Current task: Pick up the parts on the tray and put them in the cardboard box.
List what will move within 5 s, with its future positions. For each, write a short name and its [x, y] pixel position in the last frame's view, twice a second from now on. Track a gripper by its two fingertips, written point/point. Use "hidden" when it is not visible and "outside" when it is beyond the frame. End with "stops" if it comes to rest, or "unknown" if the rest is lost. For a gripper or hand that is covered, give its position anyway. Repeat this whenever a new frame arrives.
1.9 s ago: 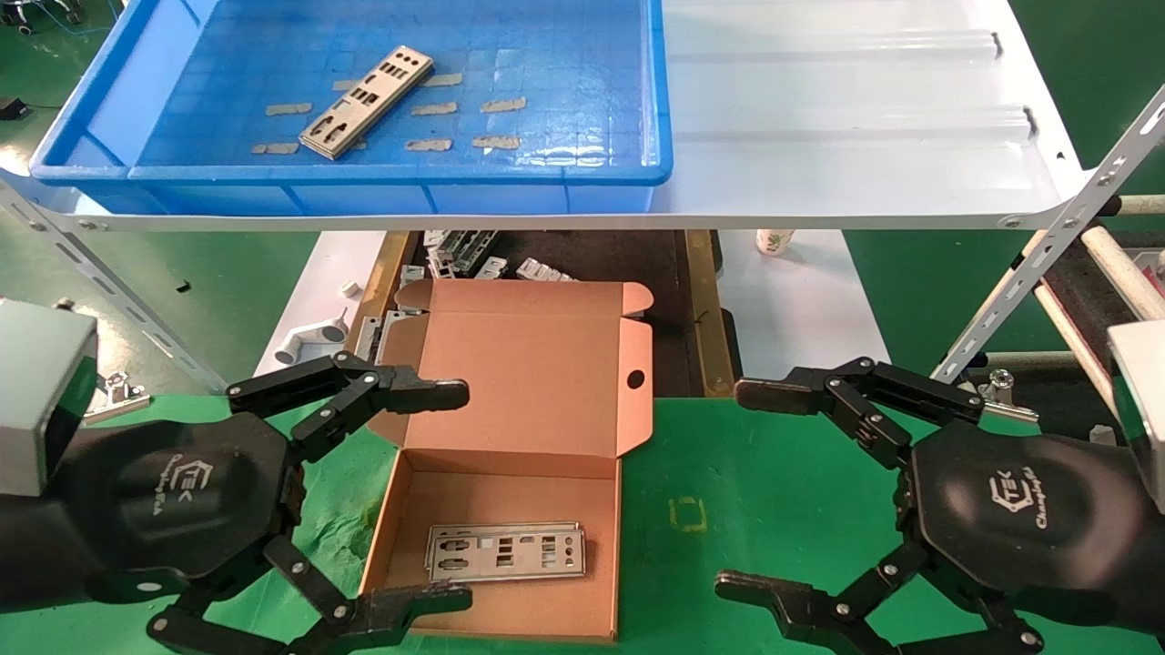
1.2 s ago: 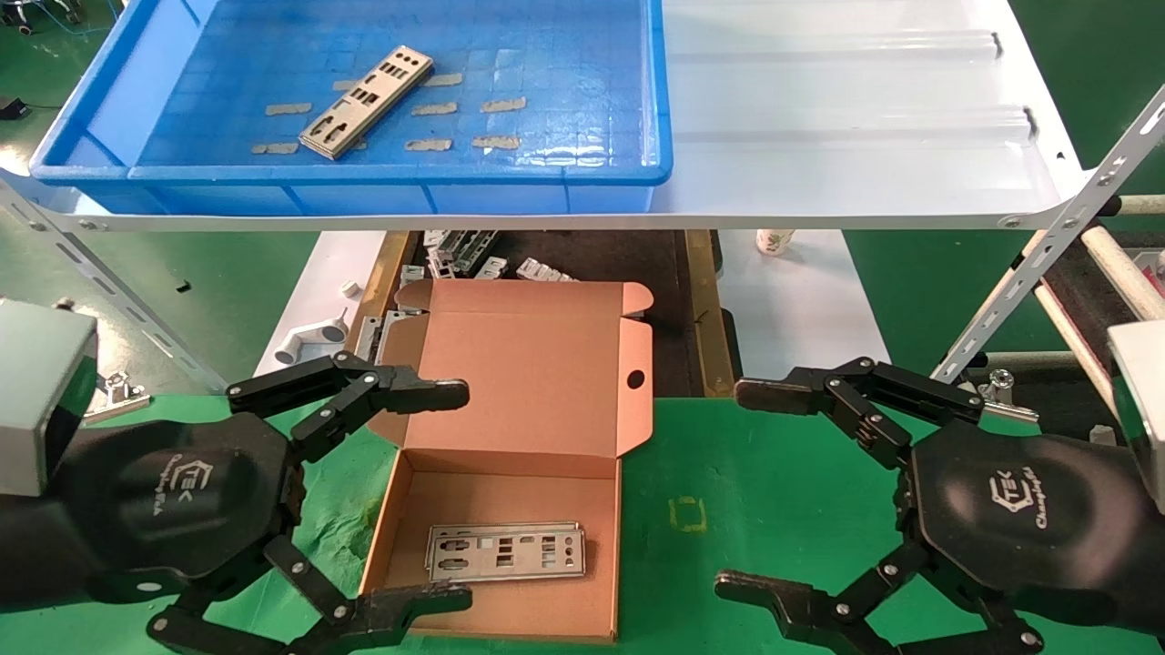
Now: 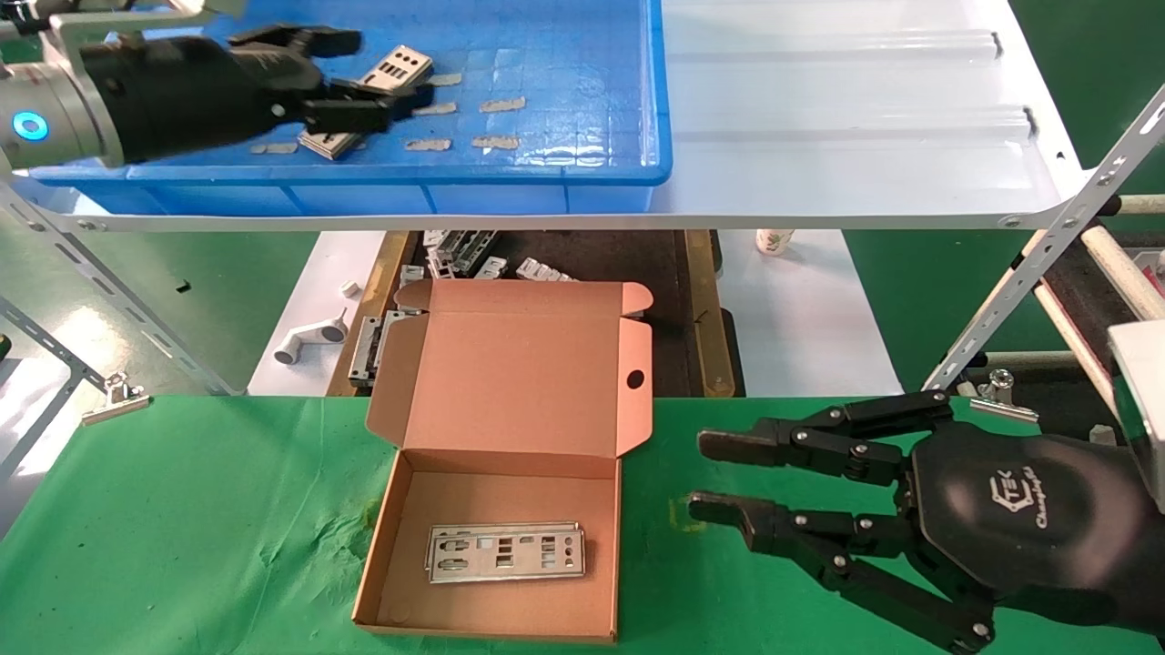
left gripper: [360, 40]/[433, 95] [340, 60]/[415, 106] [346, 65]/[419, 107] [360, 73]/[411, 101] [372, 77]/[402, 94] [374, 71]/[393, 81] [373, 65]/[388, 73] [363, 64]/[398, 85] [354, 63]/[407, 96] [343, 65]/[415, 108] [338, 72]/[414, 114]
right gripper: [699, 444]/[690, 504] [695, 466]/[694, 480] stops

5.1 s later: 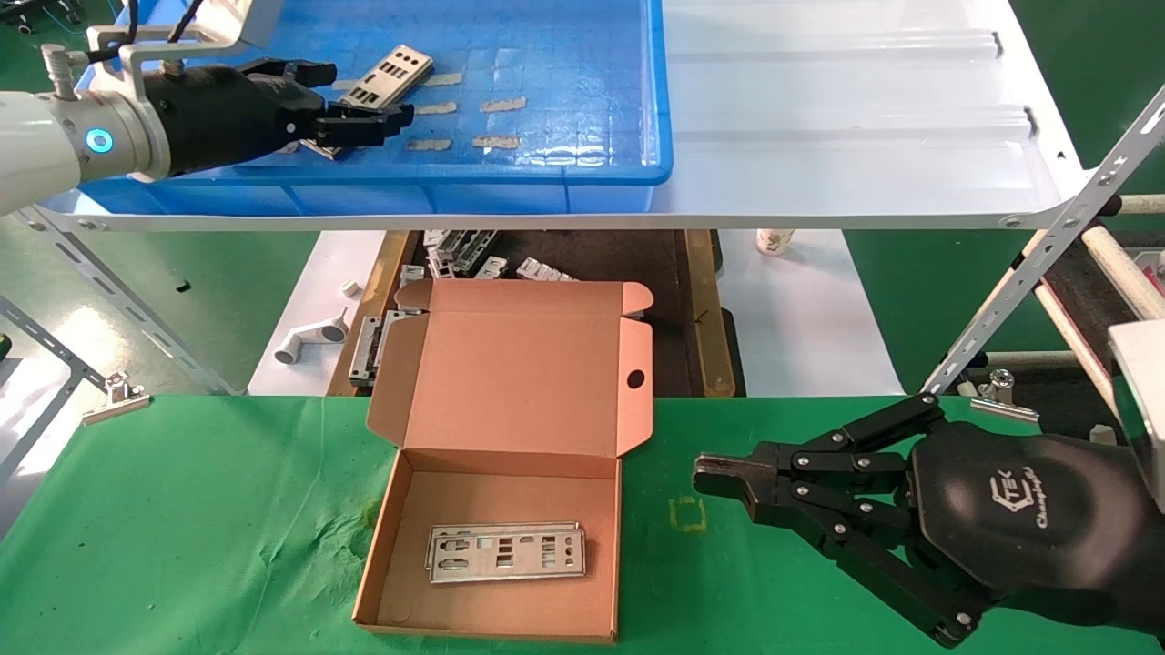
metal I/O shield plate: [366, 102] [366, 102] [366, 102] [363, 79] [360, 50] [357, 22] [444, 139] [485, 465] [510, 535] [510, 542] [510, 549]
left gripper: [337, 73]/[413, 115] [342, 73]/[417, 116] [354, 74]/[411, 107] [358, 53]/[408, 81] [359, 27]/[405, 49] [360, 0]/[402, 18] [446, 105]/[459, 169] [502, 434]/[489, 503] [530, 507]/[522, 564] [531, 493]/[518, 572] [533, 479]/[514, 581]

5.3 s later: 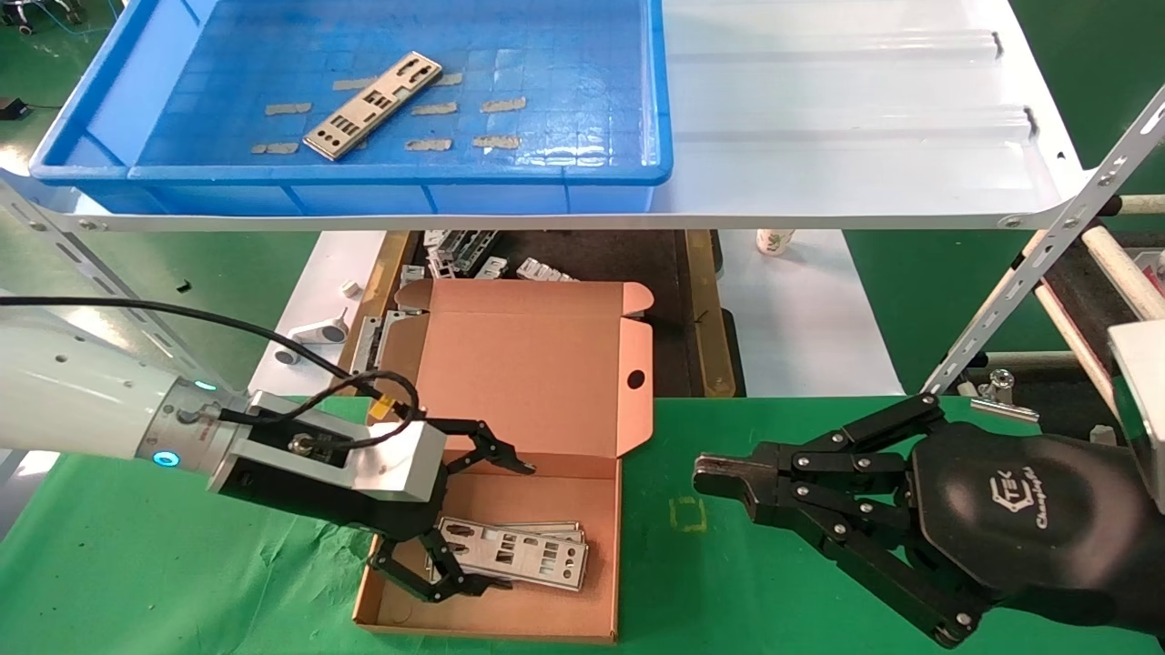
left gripper: [533, 471]/[512, 586] [548, 442]/[542, 573] [524, 418]/[528, 566] [500, 394]/[513, 558] [476, 392]/[484, 584] [464, 394]/[466, 600] stops
right gripper: [695, 466]/[694, 480] [697, 451]/[690, 495] [714, 426]/[701, 533] [730, 400]/[711, 571] [736, 394]/[716, 582] stops

